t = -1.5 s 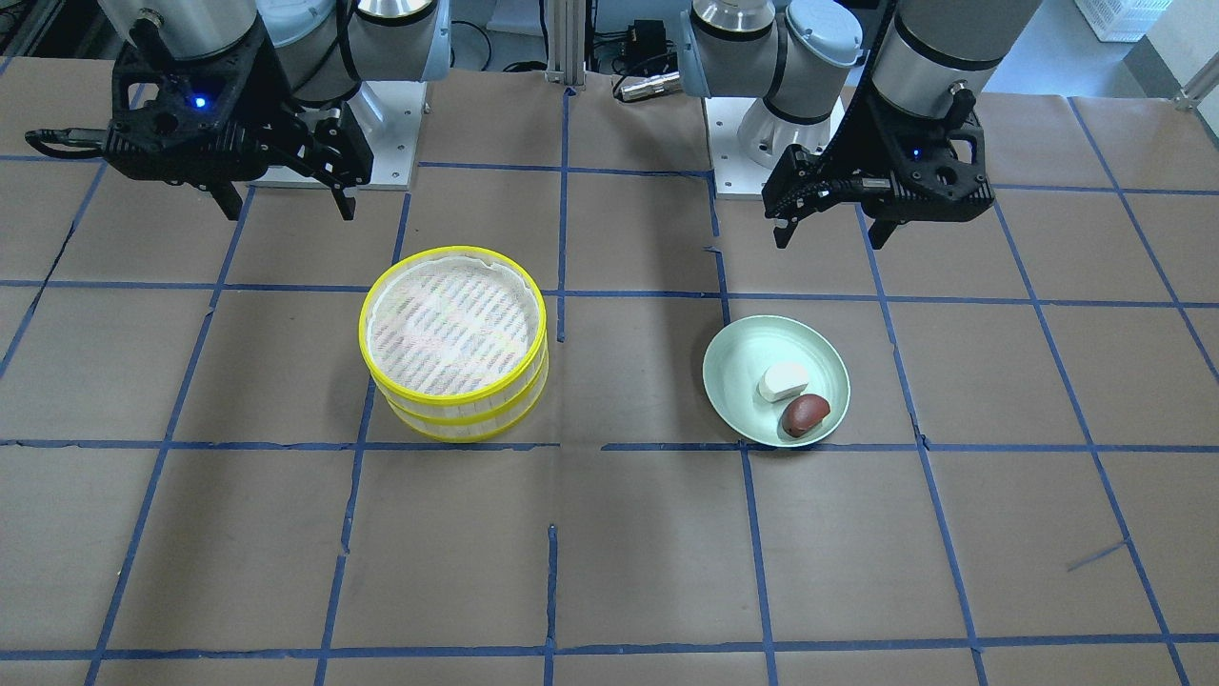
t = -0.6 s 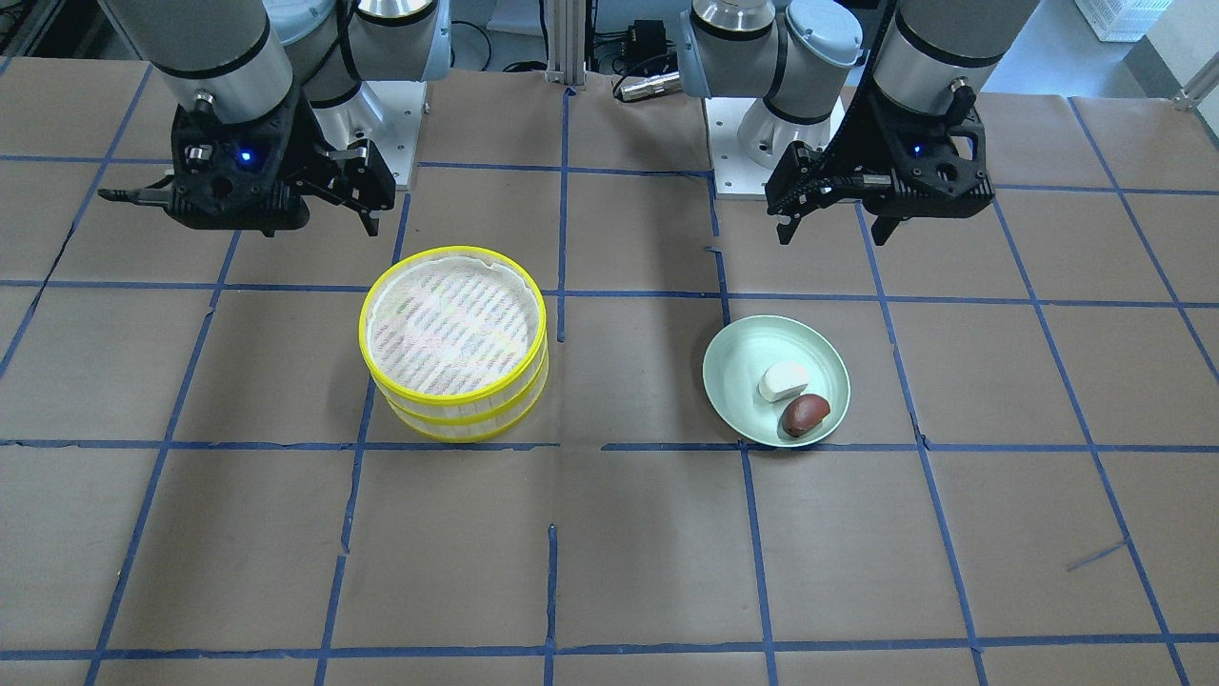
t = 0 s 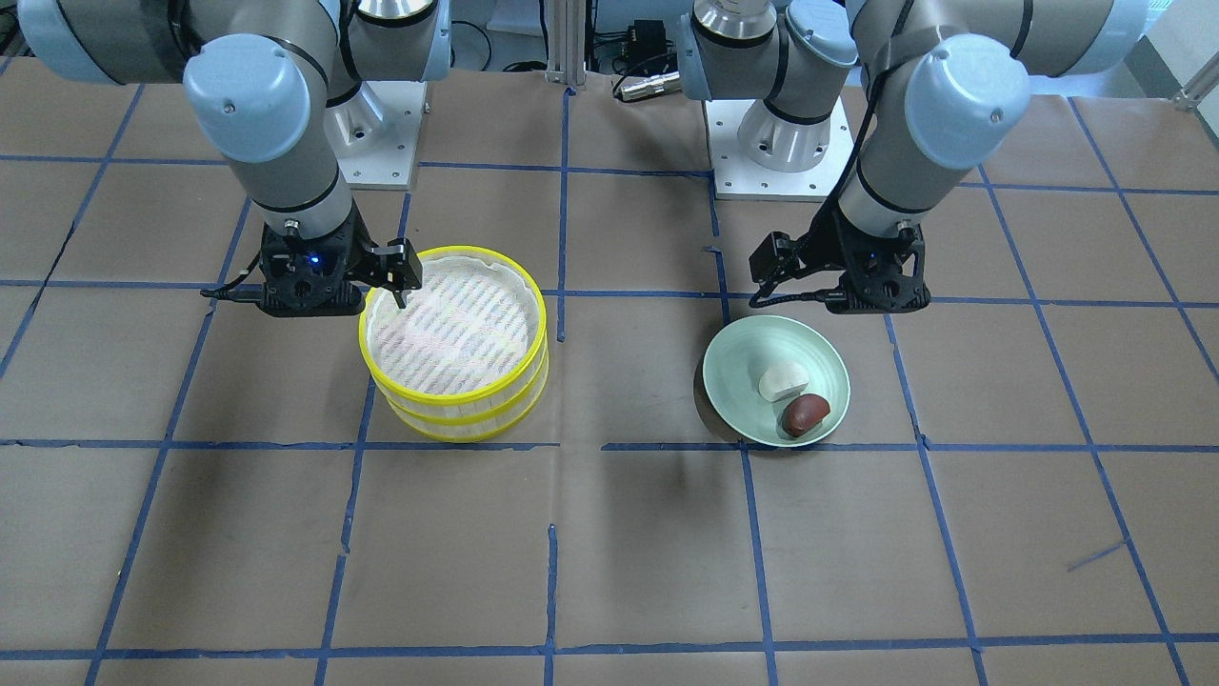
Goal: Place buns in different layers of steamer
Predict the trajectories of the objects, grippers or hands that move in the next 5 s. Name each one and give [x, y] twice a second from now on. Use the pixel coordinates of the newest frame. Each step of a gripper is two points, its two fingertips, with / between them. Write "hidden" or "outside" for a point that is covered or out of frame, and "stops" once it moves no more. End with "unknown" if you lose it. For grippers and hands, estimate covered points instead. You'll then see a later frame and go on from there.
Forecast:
yellow-rimmed steamer layer: [453, 333] [454, 335] [455, 336] [437, 337] [356, 338] [275, 339] [240, 340] [223, 340] [210, 341] stops
white bun: [781, 381] [781, 381] [781, 381] [781, 381] [781, 381] [781, 381] [761, 379] [733, 376] [690, 373] [595, 369] [503, 366]
robot's left gripper: [838, 288]/[766, 290] [831, 360]/[768, 370] [817, 400]/[760, 411] [819, 394]/[763, 407] [822, 371]/[763, 384] [805, 362]/[754, 374] [789, 379]/[774, 382] [762, 376]/[756, 378] [636, 349]/[629, 351] [532, 328]/[527, 329] [511, 327]/[479, 337]
robot's right gripper: [400, 300]/[325, 303] [405, 327]/[340, 330] [393, 332]/[349, 334] [365, 336]/[358, 336] [324, 340]/[317, 340] [190, 343]/[183, 343] [111, 352]/[103, 352] stops

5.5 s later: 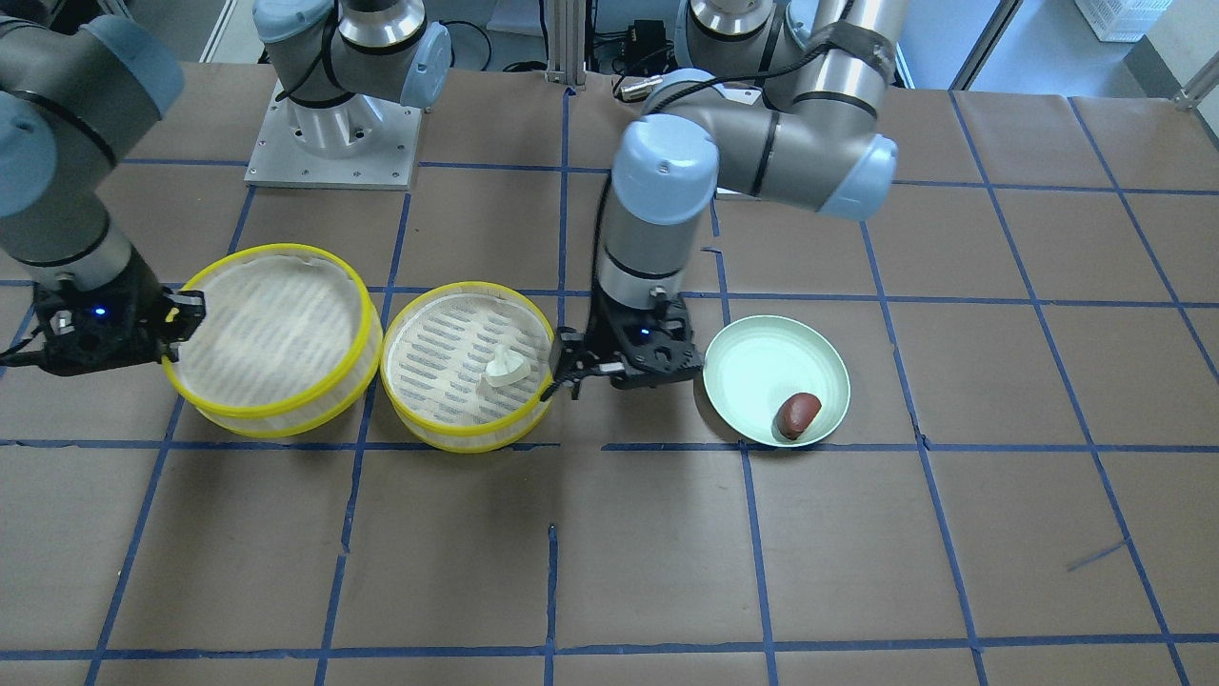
yellow-rimmed steamer layer: [272, 341] [350, 342] [428, 343] [466, 342] [464, 340] [461, 339] [457, 337] stops
reddish-brown bun: [798, 414] [798, 414] [798, 414] [798, 415] [799, 417] [794, 414] [773, 397] [753, 380] [691, 357] [590, 329] [491, 301]
robot's left gripper: [635, 376]/[564, 386] [793, 411]/[726, 420] [830, 402]/[767, 412] [835, 403]/[773, 415] [823, 407]/[774, 416] [805, 412]/[798, 413] [807, 382]/[801, 384] [773, 366]/[767, 367] [696, 353]/[690, 354] [583, 317]/[577, 319] [496, 294]/[489, 296]
robot's right gripper: [169, 354]/[161, 355] [313, 356]/[306, 357] [368, 352]/[361, 353] [377, 352]/[370, 353] [375, 351]/[368, 351] [370, 344]/[363, 345] [364, 342]/[355, 343] [382, 338]/[331, 344] [381, 273]/[291, 284] [375, 218]/[275, 231] [353, 230]/[253, 232]

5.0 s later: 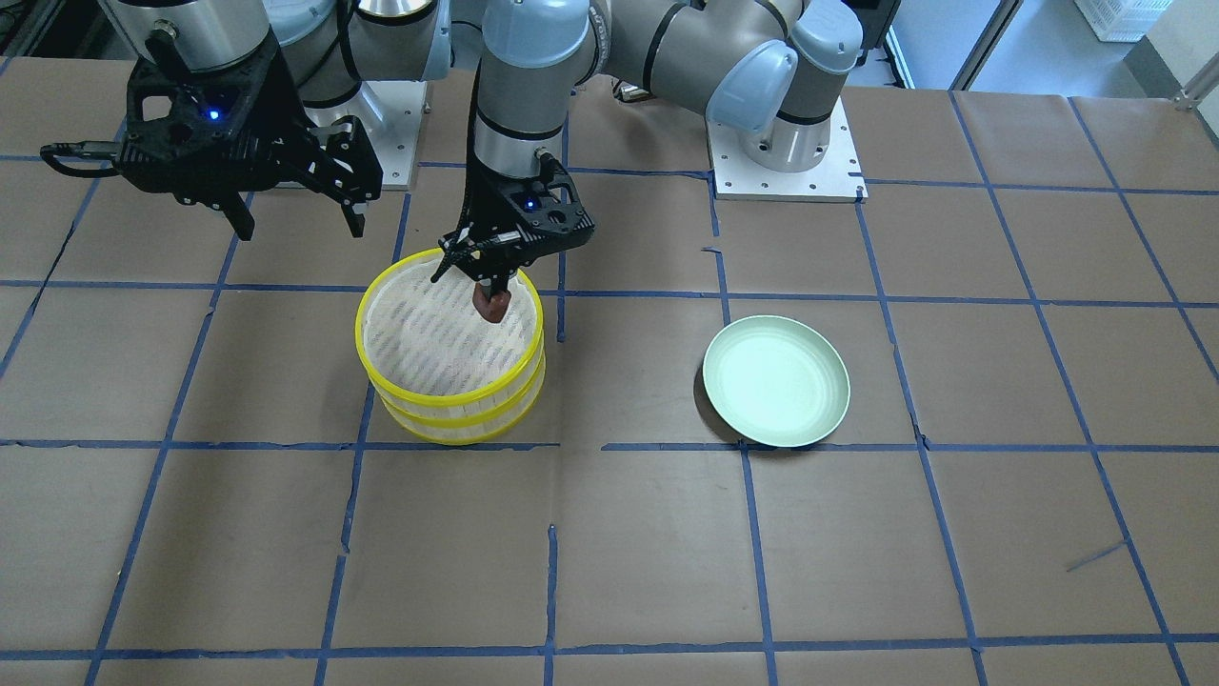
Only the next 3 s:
reddish-brown bun: [491, 301] [478, 320] [468, 331] stops
robot's left gripper: [497, 294]/[490, 296] [490, 296]/[437, 308] [574, 336]/[494, 331] [716, 368]/[635, 353] [844, 313]/[761, 302] [852, 292]/[767, 282] [866, 254]/[778, 244]

